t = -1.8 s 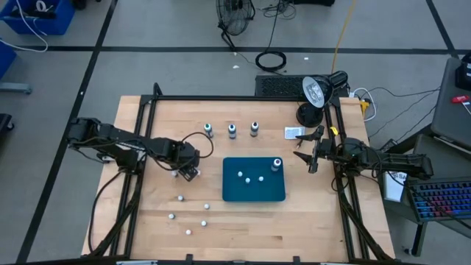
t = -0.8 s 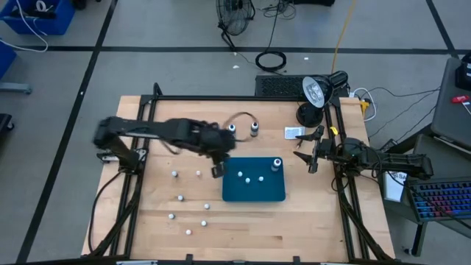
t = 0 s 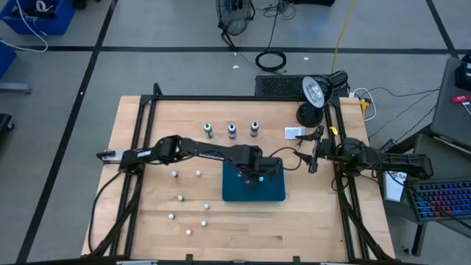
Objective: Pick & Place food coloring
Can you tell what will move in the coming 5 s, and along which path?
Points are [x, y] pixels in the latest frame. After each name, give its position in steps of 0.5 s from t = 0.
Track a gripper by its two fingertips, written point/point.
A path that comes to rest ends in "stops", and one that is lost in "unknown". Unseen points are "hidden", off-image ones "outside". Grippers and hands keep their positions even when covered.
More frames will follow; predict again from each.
robot's left gripper: [254, 170]/[254, 172] [255, 172]/[255, 175] [254, 170]/[255, 178] [242, 161]/[243, 170] [210, 169]/[211, 177] [197, 170]/[198, 178] [199, 170]/[201, 177] [200, 171]/[201, 179] [200, 172]/[201, 178] [206, 174]/[206, 177] [231, 159]/[231, 163]

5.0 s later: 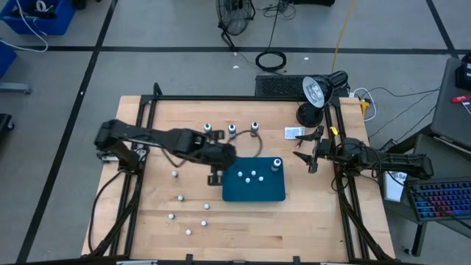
robot's left gripper: [229, 158]/[229, 161] [234, 176]/[234, 179] [237, 178]/[237, 181] [238, 175]/[237, 184] [216, 166]/[216, 177] [179, 166]/[185, 172] [170, 170]/[177, 176] [172, 172]/[179, 178] [170, 172]/[177, 178] [176, 170]/[178, 173] [200, 170]/[201, 173]

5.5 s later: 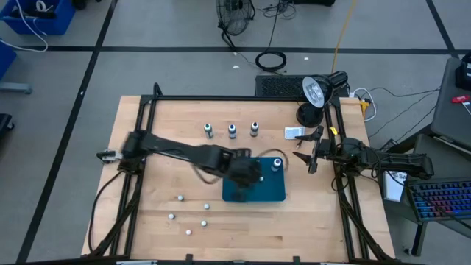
robot's left gripper: [253, 177]/[252, 180] [255, 184]/[255, 187] [254, 181]/[254, 184] [254, 179]/[254, 188] [228, 163]/[230, 173] [180, 182]/[187, 189] [179, 193]/[185, 200] [178, 194]/[184, 200] [179, 196]/[184, 201] [187, 198]/[189, 201] [228, 167]/[229, 171]

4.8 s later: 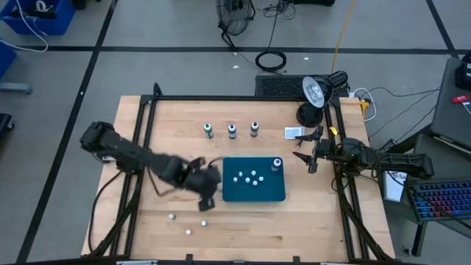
robot's left gripper: [216, 184]/[217, 188] [232, 159]/[232, 163] [244, 176]/[245, 180] [244, 185]/[244, 189] [242, 184]/[243, 187] [243, 184]/[243, 189] [247, 181]/[247, 193] [216, 195]/[216, 209] [203, 199]/[206, 211] stops

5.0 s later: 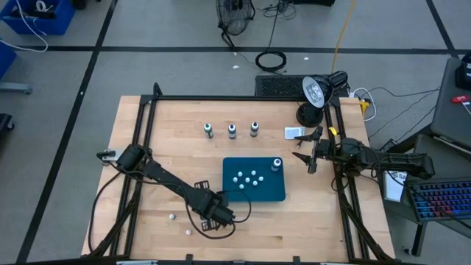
robot's left gripper: [206, 202]/[207, 209] [208, 198]/[208, 201] [227, 166]/[227, 169] [231, 168]/[231, 171] [229, 170]/[229, 176] [228, 165]/[229, 175] [187, 180]/[194, 188] [172, 208]/[180, 214] [165, 212]/[173, 217] stops

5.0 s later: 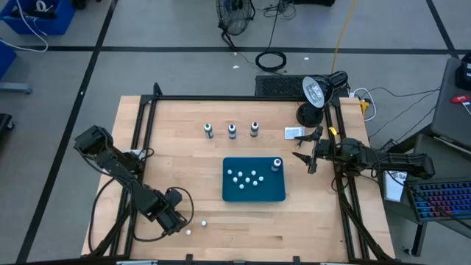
robot's left gripper: [167, 213]/[174, 219] [172, 214]/[174, 216] [195, 198]/[197, 200] [231, 184]/[231, 188] [231, 186]/[232, 189] [230, 187]/[231, 190] [232, 184]/[234, 194] [219, 201]/[218, 213] [205, 211]/[204, 223] [207, 220]/[205, 232] [207, 217]/[205, 228]

